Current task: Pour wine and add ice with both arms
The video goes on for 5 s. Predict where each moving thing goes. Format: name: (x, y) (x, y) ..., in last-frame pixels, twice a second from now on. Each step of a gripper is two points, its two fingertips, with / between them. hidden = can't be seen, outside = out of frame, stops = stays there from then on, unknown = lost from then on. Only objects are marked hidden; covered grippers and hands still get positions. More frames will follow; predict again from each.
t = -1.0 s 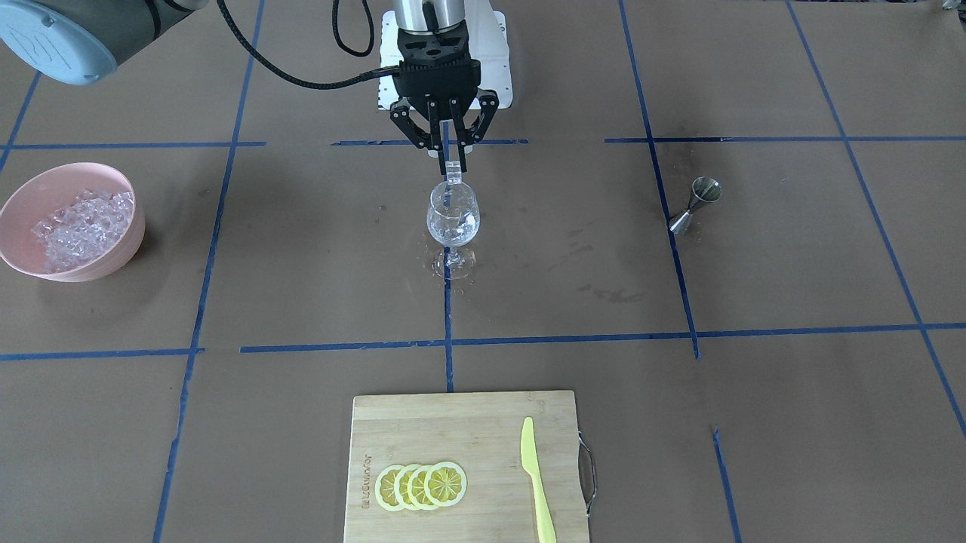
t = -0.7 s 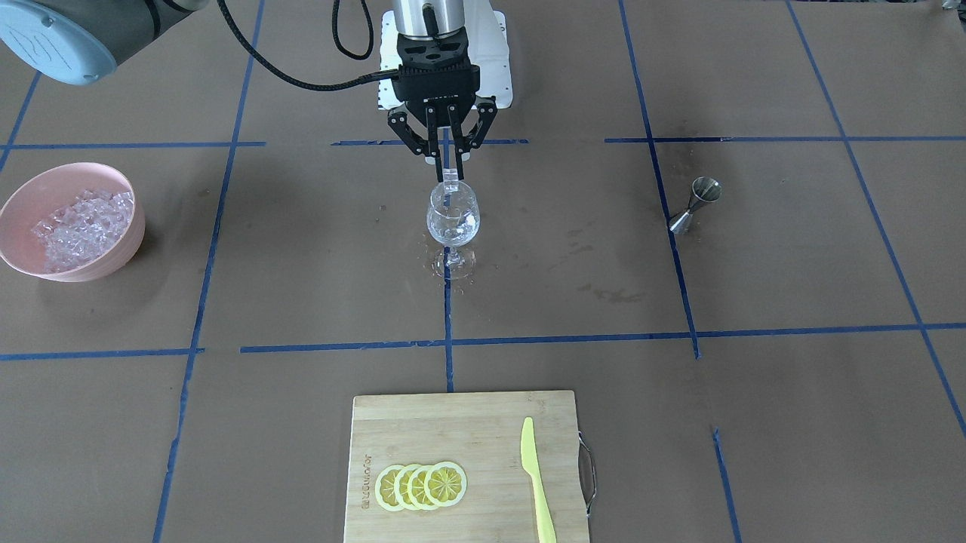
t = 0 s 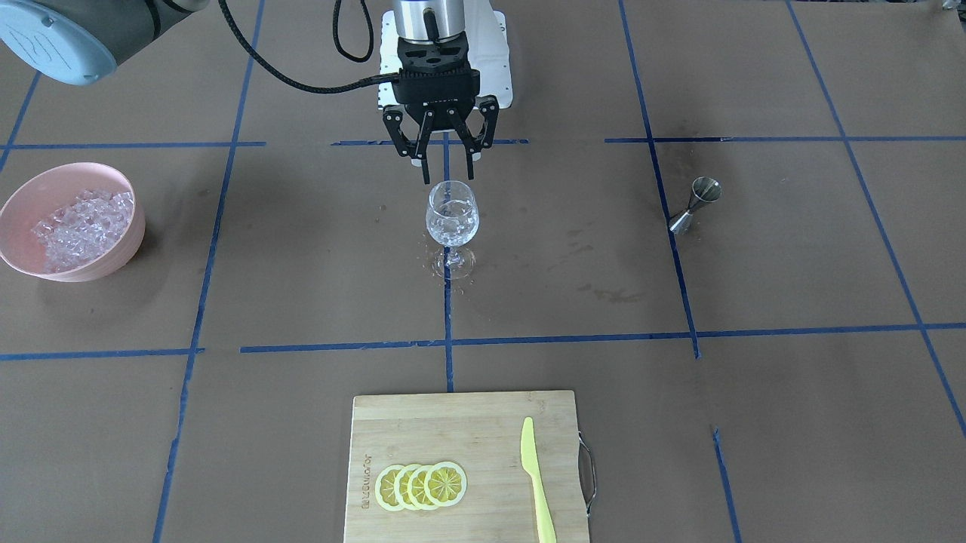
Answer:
robot's right gripper: (472, 178)/(431, 183) (479, 171)/(413, 178) (404, 204)/(335, 212) (217, 249)/(142, 267) (39, 252)/outside outside outside stops

